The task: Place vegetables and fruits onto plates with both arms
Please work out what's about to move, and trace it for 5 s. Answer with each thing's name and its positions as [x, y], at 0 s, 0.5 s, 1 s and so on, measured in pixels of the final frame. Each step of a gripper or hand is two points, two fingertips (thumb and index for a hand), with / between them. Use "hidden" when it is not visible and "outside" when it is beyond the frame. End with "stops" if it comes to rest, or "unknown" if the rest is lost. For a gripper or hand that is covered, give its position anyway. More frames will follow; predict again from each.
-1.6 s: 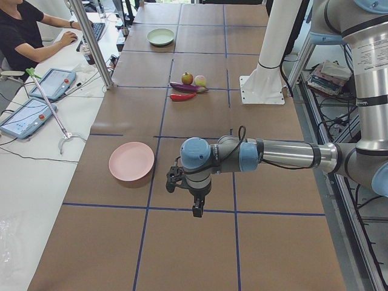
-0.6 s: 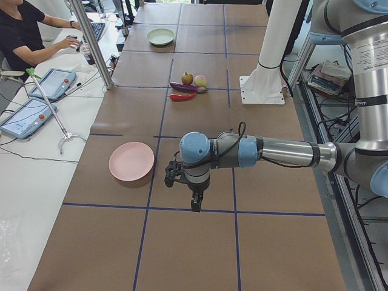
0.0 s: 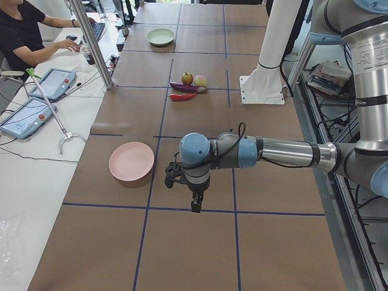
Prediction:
red-yellow pomegranate: [187, 78] [187, 78] [187, 78] [187, 78] [187, 78] [187, 78] [187, 78] [187, 78] [187, 76] [186, 74] [179, 60]
human hand (person's right) on the left: [74, 49]/[79, 47] [73, 44]/[78, 42] [73, 40]/[77, 37] [73, 40]/[77, 37] [73, 40]/[77, 37] [73, 40]/[77, 37] [73, 40]/[78, 37] stops
robot's right gripper: [205, 6]/[203, 2] [205, 6]/[203, 1] [204, 6]/[202, 1] [202, 9]/[200, 4] [196, 23]/[196, 20] [194, 49]/[196, 45] [192, 72]/[196, 67] [189, 80]/[193, 73] [185, 83]/[189, 76] [185, 82]/[188, 76] [177, 65]/[180, 60]

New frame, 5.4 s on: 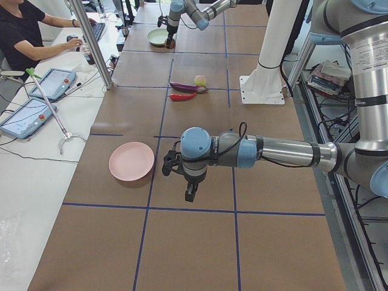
red-yellow pomegranate: [170, 43] [166, 35] [162, 29] stops
purple eggplant: [188, 88] [188, 88] [188, 88] [188, 88] [188, 88] [186, 87] [183, 84] [176, 86] [154, 112] [131, 137] [127, 146]
robot's left gripper: [191, 197]/[198, 176] [181, 168]/[188, 149] [174, 126]/[179, 111] [176, 101]/[180, 88] [184, 89]/[187, 78] [185, 92]/[187, 82] [186, 92]/[187, 85] [173, 86]/[173, 82] [150, 104]/[150, 100] [127, 140]/[128, 136] [119, 163]/[122, 156]
robot's right gripper: [168, 49]/[170, 42] [161, 35]/[163, 29] [162, 33]/[163, 27] [161, 34]/[163, 27] [164, 31]/[166, 27] [173, 33]/[176, 31] [180, 37]/[183, 35] [188, 51]/[191, 48] [196, 66]/[199, 62] [198, 75]/[201, 69] [198, 80]/[202, 74]

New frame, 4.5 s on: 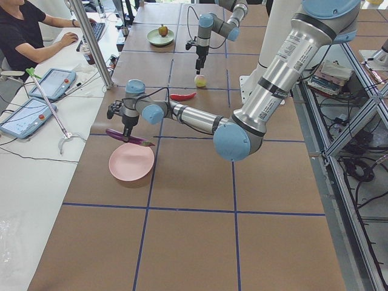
yellow-green peach: [200, 81] [200, 82] [200, 82] [199, 83] [185, 68] [168, 51] [160, 43] [158, 41] [156, 38] stops
purple eggplant: [129, 139] [127, 146] [125, 154] [123, 162] stops
red chili pepper: [182, 97] [182, 97] [182, 97] [182, 97] [182, 97] [182, 97] [182, 97] [182, 97] [182, 97] [180, 95] [174, 92]
robot's left gripper: [126, 143]/[127, 139] [119, 163]/[122, 156] [118, 162]/[122, 151] [123, 151]/[126, 140] [148, 126]/[149, 114] [169, 111]/[168, 99] [178, 103]/[176, 91] [187, 104]/[185, 93] [184, 101]/[183, 91] [183, 103]/[182, 95] [177, 98]/[177, 95]
robot's right gripper: [198, 76]/[202, 70] [198, 81]/[202, 74] [198, 85]/[201, 78] [197, 88]/[200, 81] [188, 77]/[191, 71] [167, 56]/[170, 50] [154, 41]/[157, 35] [154, 37]/[157, 30] [154, 36]/[158, 28] [154, 35]/[157, 27] [158, 33]/[161, 26]

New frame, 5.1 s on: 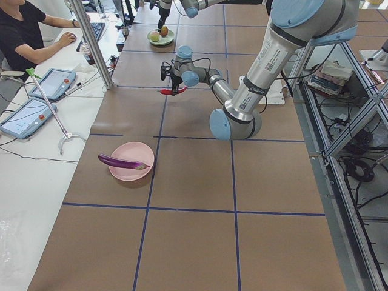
red chili pepper: [173, 92] [158, 115] [143, 138] [130, 158] stops
human hand (person's left) on the right: [88, 24]/[92, 20] [88, 24]/[92, 20] [88, 24]/[92, 20] [88, 24]/[92, 20] [88, 24]/[92, 20] [88, 24]/[92, 20] [75, 20]/[77, 16] [61, 17]/[61, 12] [47, 13]/[45, 7] [44, 12]/[41, 6] [44, 21]/[43, 15]
robot's left gripper: [173, 96]/[173, 93] [147, 107]/[147, 104] [128, 145]/[129, 141] [127, 159]/[130, 150] [126, 152]/[130, 138] [117, 169]/[123, 152] [128, 184]/[135, 165] [165, 183]/[168, 162] [180, 193]/[184, 172] [184, 200]/[188, 180] [188, 200]/[194, 179]
robot's right gripper: [160, 33]/[163, 26] [176, 31]/[178, 26] [182, 27]/[184, 23] [182, 26]/[184, 22] [181, 22]/[183, 19] [182, 11]/[183, 6] [188, 1]/outside [195, 1]/outside [199, 2]/outside [201, 3]/outside [202, 4]/outside

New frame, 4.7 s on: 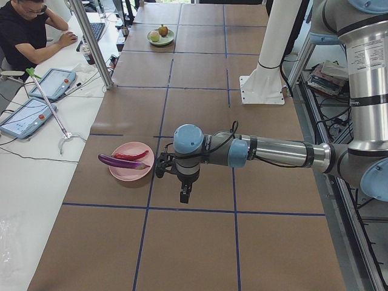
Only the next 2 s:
human hand (person's left) on the right: [44, 12]/[41, 6] [45, 26]/[44, 21] [46, 39]/[46, 36] [47, 50]/[48, 49] [47, 50]/[48, 49]

